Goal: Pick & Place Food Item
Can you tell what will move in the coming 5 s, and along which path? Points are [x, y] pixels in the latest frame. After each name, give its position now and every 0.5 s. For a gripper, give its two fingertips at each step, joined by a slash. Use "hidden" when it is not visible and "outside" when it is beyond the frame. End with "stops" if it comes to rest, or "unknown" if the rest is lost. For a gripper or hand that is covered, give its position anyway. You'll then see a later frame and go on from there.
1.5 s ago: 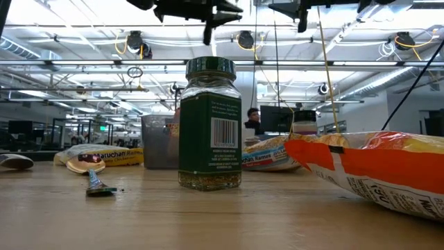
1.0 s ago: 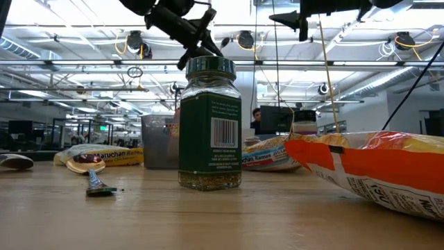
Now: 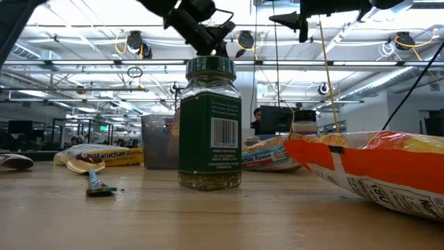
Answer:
robot's left gripper: [231, 72]/[233, 69] [227, 87]/[229, 86] [219, 108]/[222, 106] [218, 122]/[221, 121] [216, 124]/[219, 123] [214, 133]/[217, 132] [215, 133]/[218, 132] [217, 136]/[220, 134] [215, 143]/[218, 142] stops
robot's right gripper: [265, 1]/[267, 18] [265, 4]/[267, 20] [268, 11]/[272, 25] [270, 11]/[274, 25] [272, 14]/[277, 28] [272, 14]/[277, 28] [272, 14]/[277, 27] [272, 16]/[277, 28] [272, 19]/[278, 31] stops

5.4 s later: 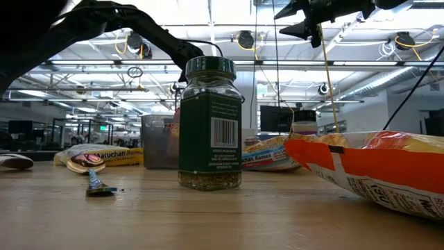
robot's left gripper: [220, 141]/[228, 136] [241, 96]/[246, 89] [227, 25]/[230, 17] outside outside outside outside [137, 47]/[137, 35] [145, 44]/[147, 31] [161, 23]/[163, 8] [170, 35]/[172, 21]
robot's right gripper: [273, 20]/[278, 32] [273, 22]/[279, 34] [273, 27]/[279, 38] [273, 26]/[279, 39] [273, 33]/[279, 45] [278, 47]/[282, 63] [283, 57]/[287, 73] [283, 60]/[287, 76] [277, 51]/[279, 68] outside/[286, 14] outside

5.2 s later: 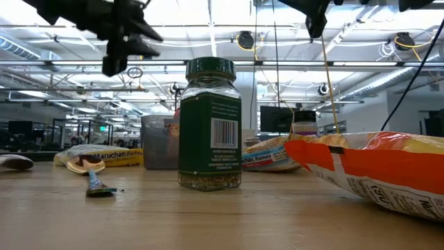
yellow ramen packet: [102, 156] [102, 156] [102, 156] [102, 156] [102, 156] [102, 156] [102, 156] [100, 156] [94, 156] [93, 151] [96, 143]
robot's left gripper: [160, 54]/[163, 41] [135, 93]/[139, 84] [123, 111]/[126, 106] [121, 130]/[123, 125] [123, 141]/[124, 137] [120, 151]/[120, 147] [123, 152]/[123, 148] [121, 151]/[121, 150] [100, 151]/[100, 151] [95, 140]/[95, 140] [100, 118]/[100, 118]
robot's right gripper: outside [265, 4]/[266, 24] [264, 10]/[267, 29] [265, 11]/[267, 32] [265, 12]/[268, 32] [265, 14]/[268, 34] [265, 15]/[268, 35] [265, 15]/[268, 35] [265, 15]/[268, 35] [265, 15]/[268, 35] [265, 19]/[268, 38]

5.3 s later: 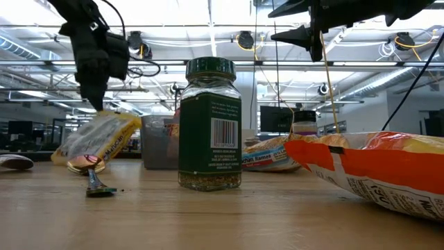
yellow ramen packet: [97, 140] [125, 91] [143, 33] [181, 28] [189, 32] [193, 44] [200, 42] [204, 40] [198, 37] [200, 37] [207, 31]
robot's left gripper: [98, 108]/[98, 108] [120, 56]/[120, 56] outside outside [182, 2]/[182, 2] [193, 10]/[193, 10] [196, 6]/[196, 6] [196, 5]/[196, 5] outside outside [194, 3]/outside
robot's right gripper: [265, 19]/[268, 38] [265, 18]/[268, 36] outside/[257, 12] outside/[217, 8] outside/[208, 11] outside/[209, 18] [203, 6]/[212, 23] [205, 10]/[210, 20] [207, 15]/[208, 17] [208, 17]/[208, 17] [214, 8]/[214, 8]

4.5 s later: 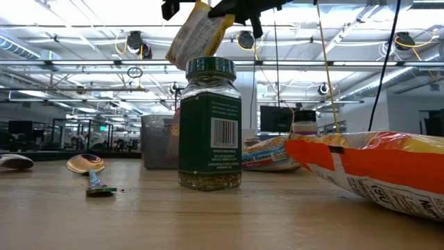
yellow ramen packet: [200, 37] [207, 31] [228, 23] [218, 26] [208, 30] [202, 31] [201, 28] [201, 26] [199, 30] [198, 34] [196, 46]
robot's left gripper: outside [194, 3]/outside [167, 1]/outside [178, 11]/[177, 0] [194, 4]/outside outside [206, 3]/outside [203, 4]/outside [202, 0]/outside [200, 7]/[200, 6] [195, 13]/[195, 13]
robot's right gripper: [208, 17]/[208, 17] [214, 8]/[214, 8] [229, 0]/[229, 0] [209, 7]/[209, 7] [205, 4]/[205, 4] outside outside outside outside outside/[213, 7] [232, 19]/[237, 34]

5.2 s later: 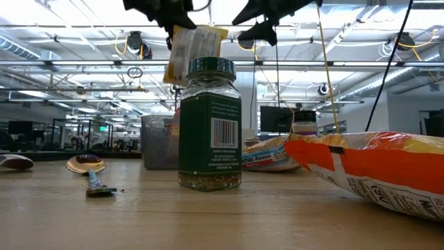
yellow ramen packet: [195, 56] [199, 71] [202, 82] [196, 90] [194, 101] [195, 107] [193, 118] [191, 127] [191, 133] [190, 138] [190, 138]
robot's left gripper: [195, 27]/[195, 27] [198, 42]/[198, 42] [202, 51]/[202, 51] [199, 59]/[199, 59] [195, 72]/[195, 72] [198, 77]/[198, 77] [194, 91]/[194, 91] [193, 96]/[193, 96] [193, 96]/[193, 96] [192, 102]/[193, 96] [194, 74]/[196, 65]
robot's right gripper: [231, 25]/[236, 39] [239, 38]/[243, 54] [262, 45]/[266, 62] stops

